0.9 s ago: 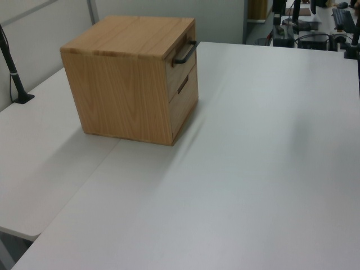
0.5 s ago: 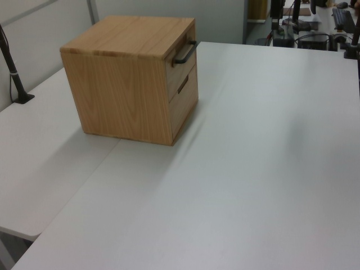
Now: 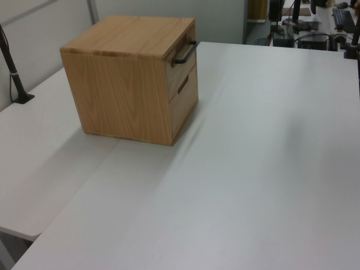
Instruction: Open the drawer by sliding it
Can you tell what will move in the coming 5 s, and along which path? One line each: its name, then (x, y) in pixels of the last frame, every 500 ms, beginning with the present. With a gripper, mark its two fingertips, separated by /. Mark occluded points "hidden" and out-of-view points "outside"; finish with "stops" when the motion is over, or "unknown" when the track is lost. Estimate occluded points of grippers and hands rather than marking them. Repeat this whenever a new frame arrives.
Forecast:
wooden drawer with black handle: (142, 60) (142, 60) (142, 60) (142, 60) (142, 60) (142, 60) (142, 60) (142, 60) (142, 60) (143, 60) (158, 61)
gripper: (278, 22)/(274, 32) (275, 22)/(273, 33) (250, 23)/(247, 34) (208, 33)/(198, 42) (202, 38)/(187, 39) (205, 50)/(187, 44) (197, 55)/(189, 50) (193, 53)/(188, 50) (193, 58)/(185, 53) (190, 58)/(186, 55) (204, 59)/(199, 56)

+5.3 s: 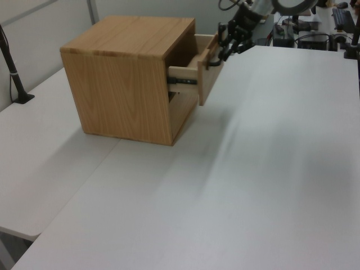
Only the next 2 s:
wooden drawer with black handle: (172, 62) (200, 65) (216, 66) (219, 67) (220, 67)
gripper: (222, 60)/(218, 58) (251, 63)/(247, 61) (272, 64)/(266, 62) (295, 57)/(275, 56) (305, 18)/(296, 25)

